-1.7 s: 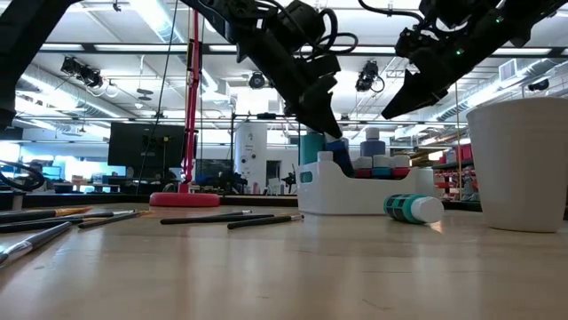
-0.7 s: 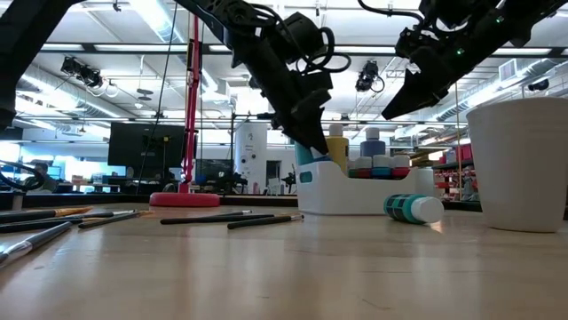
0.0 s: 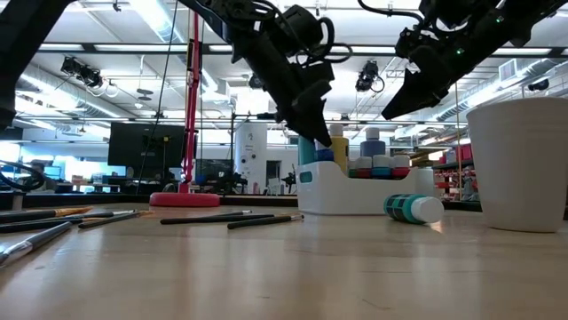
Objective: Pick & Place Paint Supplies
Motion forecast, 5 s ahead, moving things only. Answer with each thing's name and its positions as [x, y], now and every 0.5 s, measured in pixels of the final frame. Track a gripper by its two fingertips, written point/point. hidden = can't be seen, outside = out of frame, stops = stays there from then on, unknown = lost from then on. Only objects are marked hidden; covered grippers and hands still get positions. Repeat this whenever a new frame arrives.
blue paint bottle with white cap: [326, 166] [325, 172] [323, 177] [323, 177] [323, 172] [331, 157] [331, 155] [327, 156] [324, 159] [323, 169] [320, 180]
robot's left gripper: [321, 143]/[328, 142] [319, 113]/[325, 111] [316, 148]/[321, 147] [320, 165]/[324, 165] [317, 152]/[320, 153] [324, 132]/[327, 132] [326, 131]/[329, 132] [330, 128]/[334, 128] [326, 139]/[329, 139] [329, 156]/[332, 155] [324, 160]/[328, 160]
robot's right gripper: [383, 116]/[385, 118] [383, 116]/[385, 118] [382, 115]/[384, 118] [381, 114]/[383, 116] [381, 114]/[383, 116] [353, 133]/[356, 134] [338, 148]/[339, 148] [336, 147]/[336, 147] [341, 145]/[341, 145] [355, 124]/[355, 124] [355, 124]/[355, 124]

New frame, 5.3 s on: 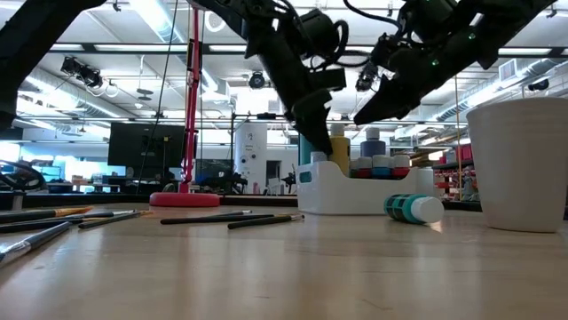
white cup: [521, 164] [521, 164] [521, 164] [521, 164] [499, 156] [445, 136] [390, 117] [333, 127] [318, 151] [316, 158] [316, 159]
robot's left gripper: [327, 149]/[331, 150] [325, 112]/[326, 113] [300, 91]/[298, 89] [299, 89]/[300, 86] [307, 80]/[308, 76] [307, 80]/[309, 77] [296, 60]/[297, 61] [266, 25]/[265, 23] [260, 33]/[259, 31] stops
robot's right gripper: [354, 120]/[355, 123] [370, 122]/[370, 124] [423, 52]/[411, 64] [521, 70]/[498, 88] [535, 105]/[513, 118] [539, 109]/[536, 111] [437, 36]/[435, 36] [346, 60]/[346, 60] [342, 98]/[341, 99] [345, 115]/[337, 116] [353, 77]/[336, 82]

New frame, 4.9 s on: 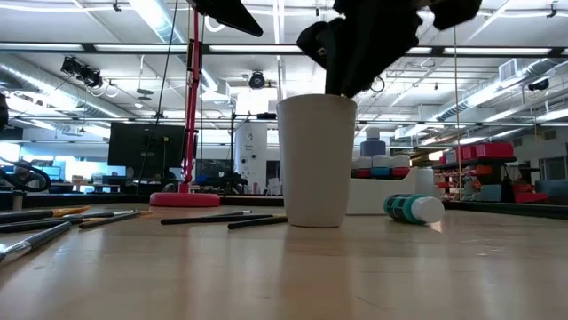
teal paint bottle with black label: [414, 209] [414, 209] [414, 209] [414, 209] [413, 209] [406, 207] [408, 207] [411, 207] [416, 207] [409, 166] [384, 116]
robot's left gripper: [260, 33]/[259, 31] [259, 35]/[258, 35] [256, 38]/[257, 37] [248, 46]/[250, 46] stops
robot's right gripper: [349, 95]/[333, 99] [400, 13]/[390, 26] [458, 109]/[466, 120] [418, 168]/[433, 183] [420, 198]/[437, 210] [430, 218]/[447, 222] [413, 213]/[429, 218] [409, 211]/[428, 216] [433, 218]/[448, 219] [449, 192]/[457, 192] [394, 103]/[389, 100]

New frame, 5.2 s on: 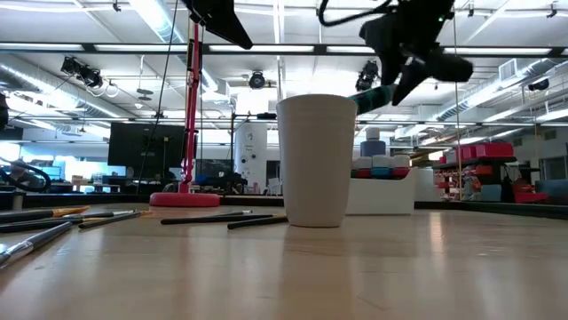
teal paint bottle with black label: [371, 100] [359, 123] [368, 154] [362, 160] [352, 161] [347, 160] hidden hidden hidden hidden hidden
robot's right gripper: [392, 103]/[383, 96] [366, 116]/[354, 108] [378, 137]/[366, 130] [368, 147]/[357, 141] [352, 153]/[337, 141] [349, 155]/[331, 139] [340, 148]/[324, 129] [344, 158]/[327, 140] [339, 155]/[318, 128] [336, 156]/[317, 129] [344, 151]/[338, 128]

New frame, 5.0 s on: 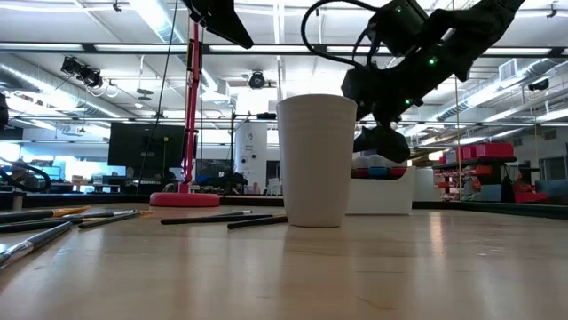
teal paint bottle with black label: hidden hidden hidden hidden hidden [356, 143] [368, 164] [365, 164] [362, 166] [359, 168] [358, 171]
robot's left gripper: [249, 46]/[251, 45] [251, 45]/[253, 41] [252, 44]/[253, 40] [252, 44]/[254, 40] [252, 44]/[253, 40] [252, 44]/[254, 40] [257, 39]/[259, 34] stops
robot's right gripper: [344, 151]/[338, 128] [332, 154]/[332, 145] [311, 124]/[318, 125] [305, 140]/[313, 138] [307, 143]/[310, 143] [345, 125]/[351, 127] [360, 149]/[367, 150] [356, 147]/[364, 146] [352, 137]/[361, 141] [352, 127]/[352, 128] [347, 95]/[349, 96]

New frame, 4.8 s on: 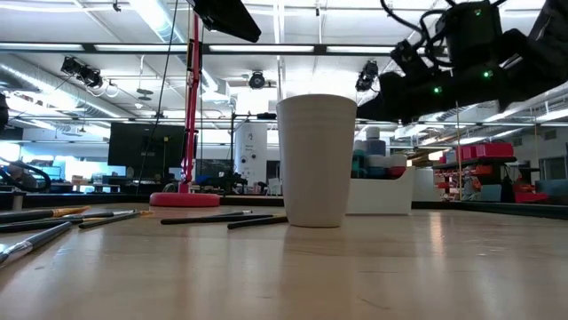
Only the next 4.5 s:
teal paint bottle with black label: [358, 169] [357, 173] [357, 177] [357, 181] stops
robot's left gripper: [256, 39]/[258, 34] [256, 39]/[258, 34] [256, 39]/[259, 34] [256, 39]/[258, 34] [256, 39]/[258, 34] [266, 52]/[266, 48] [215, 77]/[215, 71] [136, 121]/[136, 116] [72, 183]/[87, 178] [91, 185]/[106, 177]
robot's right gripper: [349, 114]/[349, 114] [354, 128]/[355, 130] [356, 154]/[356, 154] [348, 171]/[348, 171] [342, 154]/[342, 154] [336, 78]/[336, 78] [341, 69]/[340, 73] [340, 67]/[339, 76] [337, 61]/[336, 71] [337, 61]/[336, 71]

